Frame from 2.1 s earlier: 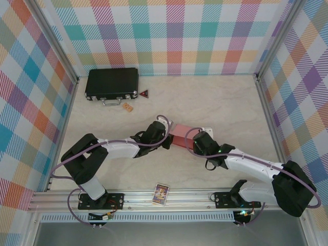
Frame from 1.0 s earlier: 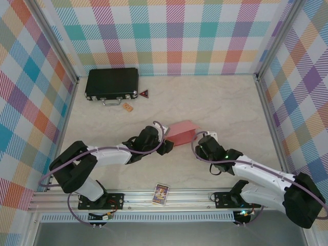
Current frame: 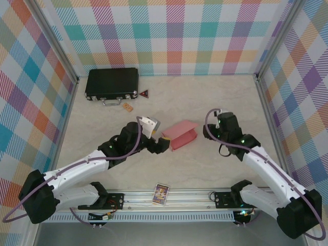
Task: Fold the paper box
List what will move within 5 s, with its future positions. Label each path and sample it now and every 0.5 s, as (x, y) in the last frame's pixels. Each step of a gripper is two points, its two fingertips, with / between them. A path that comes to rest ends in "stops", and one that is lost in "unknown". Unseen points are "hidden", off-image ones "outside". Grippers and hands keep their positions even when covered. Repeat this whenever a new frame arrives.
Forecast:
pink paper box: (180, 135) (180, 135) (181, 135) (182, 136) (182, 137) (182, 136) (181, 136) (177, 134) (176, 131) stops
robot's left gripper: (156, 131)/(169, 139) (153, 126)/(164, 126) (160, 132)/(169, 132) (160, 137)/(168, 137) (162, 137)/(169, 137) (160, 133)/(169, 134) (157, 133)/(168, 134) (161, 137)/(169, 137) (163, 139)/(171, 138) (150, 121)/(163, 121) (154, 117)/(164, 118)
robot's right gripper: (206, 128)/(216, 128) (193, 110)/(201, 109) (189, 118)/(197, 117) (189, 130)/(196, 129) (188, 132)/(193, 131) (189, 132)/(196, 132) (190, 133)/(197, 132) (188, 133)/(192, 133) (183, 123)/(189, 122) (191, 118)/(201, 120) (181, 137)/(190, 143)

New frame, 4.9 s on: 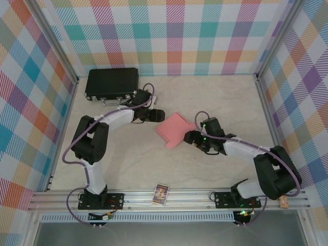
pink paper box: (176, 130) (176, 130) (174, 127) (171, 123) (169, 120) stops
robot's left gripper: (152, 117)/(162, 117) (158, 120)/(166, 120) (160, 121)/(166, 121) (159, 119)/(164, 119) (159, 118)/(163, 118) (160, 123)/(164, 122) (152, 119)/(158, 118) (151, 115)/(158, 112) (154, 114)/(162, 110) (157, 111)/(168, 107) (159, 112)/(172, 110)
robot's right gripper: (185, 139)/(195, 144) (180, 134)/(187, 140) (178, 131)/(183, 135) (174, 124)/(179, 128) (171, 116)/(176, 120) (165, 110)/(171, 113) (171, 110)/(178, 113) (172, 113)/(179, 115) (170, 115)/(177, 117) (169, 115)/(176, 118) (177, 117)/(184, 119)

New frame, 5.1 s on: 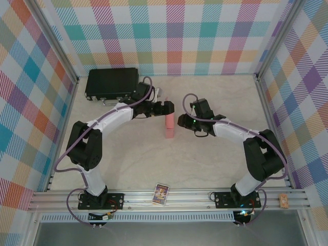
pink paper box: (170, 120) (168, 120) (167, 121) (166, 122) (169, 126) (172, 129) stops
robot's left gripper: (159, 112)/(173, 110) (160, 116)/(174, 116) (161, 117)/(173, 121) (161, 118)/(170, 124) (167, 122)/(172, 129) (171, 127)/(171, 136) (172, 124)/(171, 136) (171, 116)/(173, 133) (156, 99)/(167, 114) (139, 113)/(153, 114) (146, 120)/(157, 118)
robot's right gripper: (179, 122)/(185, 124) (172, 131)/(177, 133) (171, 132)/(175, 134) (189, 126)/(194, 128) (204, 125)/(209, 128) (207, 127)/(212, 130) (206, 128)/(212, 131) (205, 124)/(213, 126) (199, 114)/(208, 115) (191, 117)/(200, 116) (189, 123)/(197, 122)

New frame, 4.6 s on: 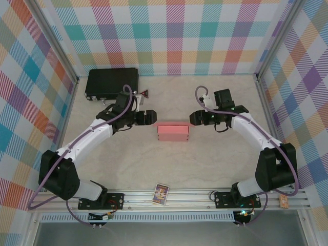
robot's left gripper: (140, 117)/(154, 117) (147, 121)/(158, 120) (151, 124)/(161, 122) (152, 124)/(161, 123) (154, 123)/(162, 123) (154, 123)/(162, 124) (156, 126)/(163, 126) stops
robot's right gripper: (190, 120)/(198, 119) (189, 124)/(197, 123) (188, 125)/(196, 124) (187, 126)/(194, 125) (187, 126)/(194, 125) (186, 127)/(193, 126) (186, 128)/(192, 127) (186, 128)/(190, 128) stops

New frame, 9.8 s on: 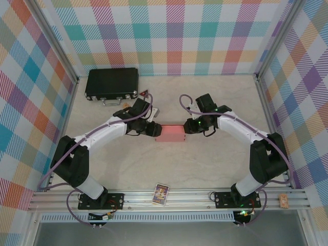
robot's left gripper: (153, 130)/(159, 132) (150, 130)/(159, 133) (151, 126)/(161, 129) (150, 120)/(161, 122) (147, 117)/(159, 117) (150, 118)/(161, 116) (152, 118)/(161, 117) (154, 118)/(160, 118) (154, 122)/(160, 121) (153, 123)/(159, 122) (154, 124)/(159, 123)
robot's right gripper: (185, 131)/(187, 131) (185, 132)/(189, 131) (185, 132)/(191, 131) (184, 131)/(191, 130) (185, 126)/(193, 125) (185, 121)/(193, 122) (184, 120)/(191, 121) (183, 121)/(190, 122) (184, 123)/(191, 124) (184, 126)/(191, 126) (184, 126)/(190, 126)

